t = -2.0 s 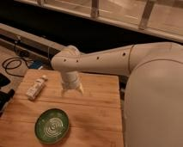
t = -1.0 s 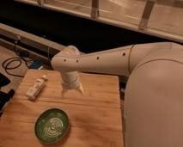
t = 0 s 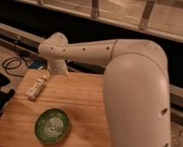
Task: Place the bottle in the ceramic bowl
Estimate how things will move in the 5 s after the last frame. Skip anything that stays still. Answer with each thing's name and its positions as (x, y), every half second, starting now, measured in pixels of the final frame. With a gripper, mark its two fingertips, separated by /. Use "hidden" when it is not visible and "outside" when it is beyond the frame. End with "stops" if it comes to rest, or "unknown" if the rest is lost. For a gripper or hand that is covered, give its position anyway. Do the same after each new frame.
robot's right gripper: (51, 83)/(68, 79) (43, 80)/(60, 76) (50, 84)/(67, 81) (53, 86)/(70, 83) (42, 80)/(58, 77) (41, 79)/(57, 76) (41, 82)/(57, 79) (27, 83)/(44, 79) (27, 87)/(43, 83) (27, 87)/(43, 83) (23, 91)/(39, 86)

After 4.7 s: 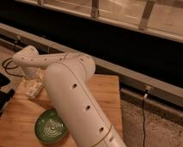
white plastic bottle: (36, 88) (36, 88) (36, 88) (36, 88) (35, 86) (35, 83) (43, 79) (45, 79) (45, 83) (45, 83) (46, 84)
robot's right gripper: (26, 88)/(42, 83) (22, 92)/(39, 87) (25, 94)/(40, 90) (29, 94)/(38, 91) (33, 92)/(34, 91) (35, 89)/(36, 89) (44, 85)/(45, 85) (45, 84)/(46, 84) (49, 88)/(50, 88) (50, 88)/(51, 88) (51, 90)/(52, 89)

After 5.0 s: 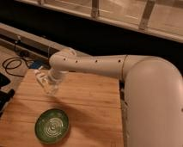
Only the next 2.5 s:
white plastic bottle: (46, 84) (50, 94) (55, 107) (57, 115) (57, 116) (58, 117)
robot's right gripper: (51, 90)/(52, 89) (54, 101)/(55, 100) (58, 113)/(59, 112) (59, 122)/(61, 120) (53, 126)/(67, 117) (49, 127)/(70, 115)

